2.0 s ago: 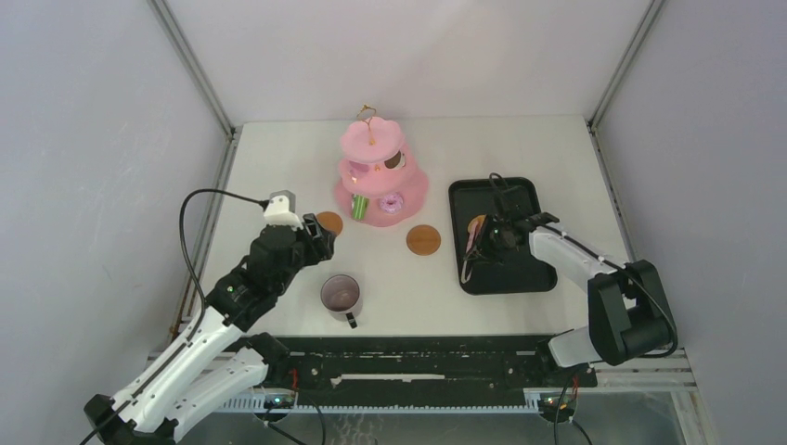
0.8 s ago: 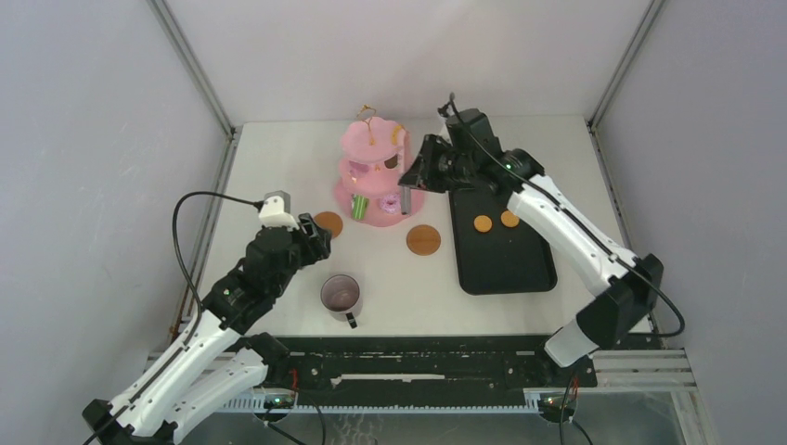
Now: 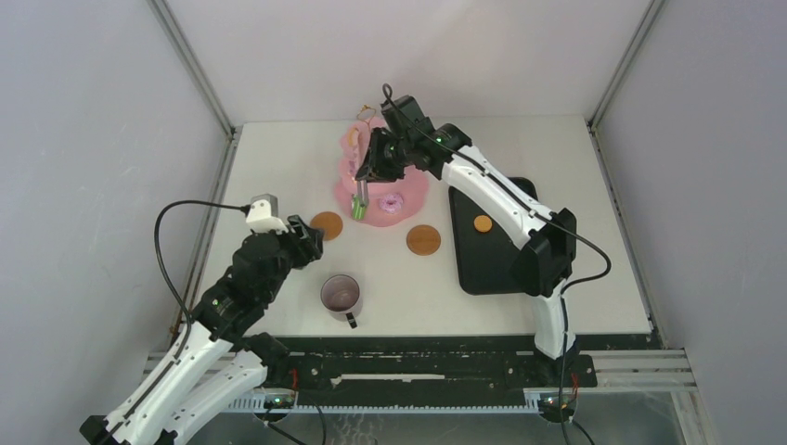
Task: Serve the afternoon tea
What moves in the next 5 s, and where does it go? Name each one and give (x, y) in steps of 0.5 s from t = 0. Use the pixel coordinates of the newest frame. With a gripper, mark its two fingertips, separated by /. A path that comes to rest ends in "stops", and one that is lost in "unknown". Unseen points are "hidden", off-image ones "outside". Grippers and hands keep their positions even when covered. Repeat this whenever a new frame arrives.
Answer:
pink-tipped metal tongs: (360, 166) (362, 167) (363, 168) (366, 169) (387, 177) (444, 201) (459, 226) (474, 251) (479, 255) stops
robot's right gripper: (358, 179)/(363, 180) (361, 180)/(366, 181) (361, 179)/(369, 180) (364, 177)/(372, 179) (379, 182)/(386, 183) (444, 212)/(451, 215) (472, 251)/(479, 251) (474, 264)/(482, 265) stops

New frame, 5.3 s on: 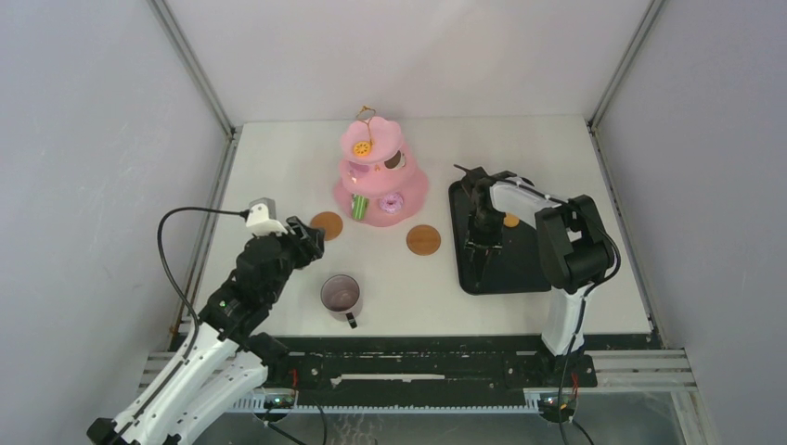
pink-tipped metal tongs: (481, 251) (480, 250) (480, 242) (457, 207) (421, 165) (404, 173) (404, 170) (403, 165) (393, 163) stops
robot's right gripper: (474, 259)/(488, 261) (474, 256)/(487, 258) (476, 253)/(487, 255) (455, 213)/(467, 214) (412, 178)/(423, 178) (400, 188)/(411, 187) (400, 184)/(411, 183) (399, 179)/(411, 178) (387, 171)/(399, 170) stops

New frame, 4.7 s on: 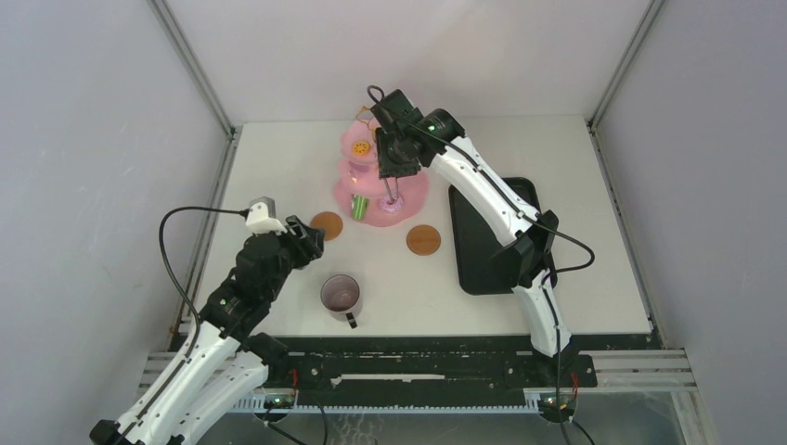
pink-tipped metal tongs: (389, 165) (389, 162) (389, 162) (391, 161) (390, 166) (391, 168) (394, 157) (451, 182) (499, 224) (504, 239) (503, 244)
robot's right gripper: (384, 176)/(396, 174) (383, 176)/(397, 175) (384, 176)/(398, 175) (388, 174)/(401, 173) (387, 178)/(401, 176) (386, 178)/(401, 176) (388, 169)/(400, 167) (437, 186)/(450, 186) (496, 238)/(510, 240) (493, 254)/(508, 257) (493, 258)/(507, 261)

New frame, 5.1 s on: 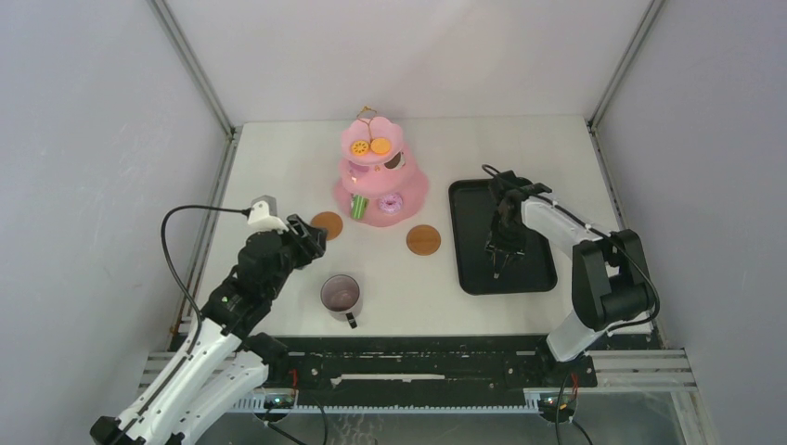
pink-tipped metal tongs: (503, 245) (503, 240) (504, 238) (496, 210) (443, 147) (409, 146) (407, 147) (422, 146) (432, 147) (437, 147) (439, 146)
round orange biscuit: hidden hidden hidden hidden (439, 118) (403, 120) (401, 123) (418, 120) (428, 121) (433, 123) (436, 121)
robot's left gripper: (308, 236)/(325, 230) (311, 237)/(327, 231) (312, 236)/(329, 231) (312, 236)/(329, 230) (314, 226)/(330, 219) (317, 204)/(332, 195) (325, 179)/(338, 167) (330, 164)/(338, 151) (340, 163)/(344, 153) (345, 155)/(347, 152) (348, 155)/(348, 155)
robot's right gripper: (494, 258)/(508, 261) (495, 248)/(509, 252) (498, 247)/(510, 250) (488, 224)/(499, 226) (436, 156)/(448, 157) (404, 158)/(416, 158) (402, 159)/(413, 159) (421, 163)/(433, 164) (428, 160)/(439, 160) (433, 160)/(444, 161) (435, 158)/(447, 159)

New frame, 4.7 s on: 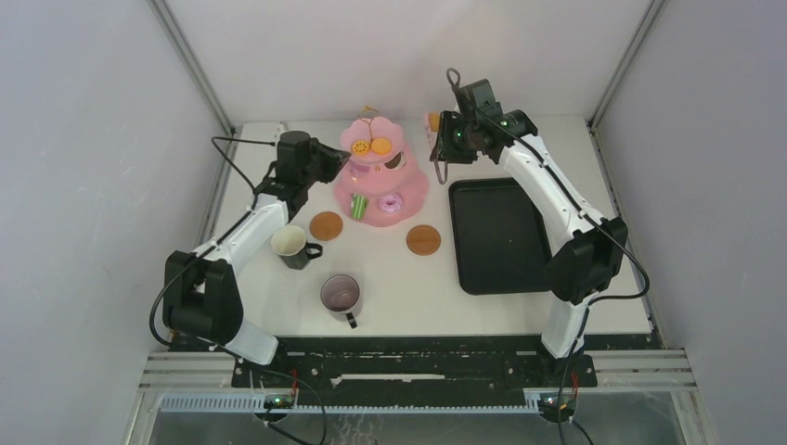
pink-tipped metal tongs: (439, 146) (440, 146) (439, 142) (436, 138) (432, 142) (427, 143) (423, 145) (423, 146) (419, 144) (413, 144) (410, 144)
patterned orange cookie: (360, 148) (361, 146) (363, 143) (365, 138) (368, 137) stops
round orange biscuit: (435, 122) (436, 120) (435, 116) (430, 112) (425, 116) (420, 118) (416, 121) (416, 122) (411, 121) (405, 121) (402, 120)
green striped cake: (358, 207) (356, 204) (354, 201) (353, 196) (354, 194) stops
robot's left gripper: (347, 155)/(347, 154) (346, 155)/(346, 155) (349, 145)/(349, 145) (350, 141)/(350, 141) (354, 136)/(354, 136) (357, 136)/(357, 136) (361, 135)/(361, 135) (368, 141)/(370, 138) (362, 150)/(366, 144) (355, 146)/(360, 136) (351, 151)/(356, 141)
robot's right gripper: (434, 158)/(446, 159) (436, 157)/(447, 158) (434, 152)/(445, 153) (430, 152)/(442, 151) (420, 155)/(431, 154) (420, 156)/(431, 156) (418, 159)/(429, 158) (418, 160)/(429, 159) (414, 158)/(425, 157) (407, 158)/(418, 157) (405, 155)/(416, 154)

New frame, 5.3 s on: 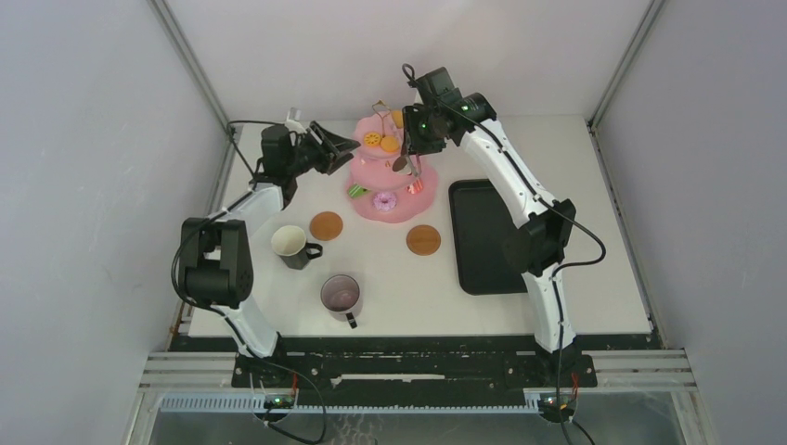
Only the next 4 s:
pink-tipped metal tongs: (409, 143) (409, 143) (409, 143) (409, 142) (412, 139) (418, 131) (453, 152) (483, 212) (481, 226)
robot's left gripper: (354, 153)/(359, 143) (355, 153)/(360, 143) (354, 151)/(359, 141) (354, 151)/(359, 141) (352, 152)/(358, 143) (347, 150)/(353, 140) (332, 159)/(340, 149) (320, 192)/(332, 184) (307, 219)/(321, 213)
robot's right gripper: (404, 155)/(415, 154) (403, 155)/(416, 153) (403, 153)/(417, 152) (403, 152)/(417, 151) (408, 151)/(420, 150) (417, 139)/(428, 139) (457, 157)/(468, 157) (483, 228)/(494, 229) (476, 240)/(489, 242)

